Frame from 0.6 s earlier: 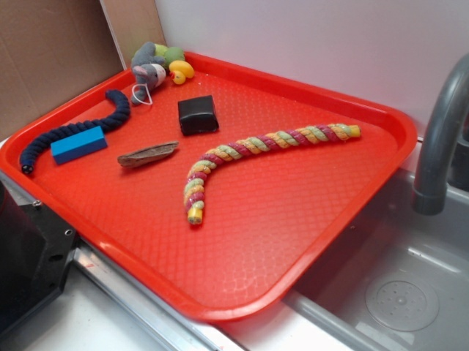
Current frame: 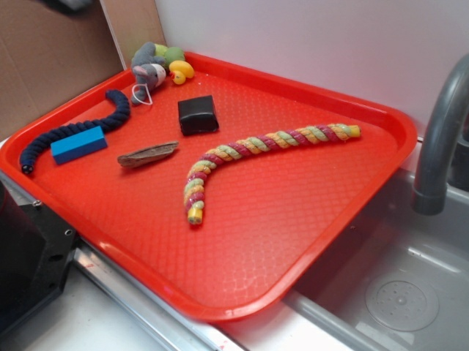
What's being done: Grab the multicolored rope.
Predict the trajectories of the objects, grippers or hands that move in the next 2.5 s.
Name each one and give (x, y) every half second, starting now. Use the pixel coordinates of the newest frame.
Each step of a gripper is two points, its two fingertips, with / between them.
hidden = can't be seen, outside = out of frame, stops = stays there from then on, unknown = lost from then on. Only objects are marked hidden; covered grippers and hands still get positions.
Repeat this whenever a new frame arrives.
multicolored rope: (248, 148) (248, 148) (248, 148) (245, 151) (234, 158) (160, 82)
black robot gripper: outside (250, 120)/(210, 84) (268, 160)/(229, 121) (252, 187)/(222, 151) (232, 182)/(216, 165) (158, 97)/(143, 83)

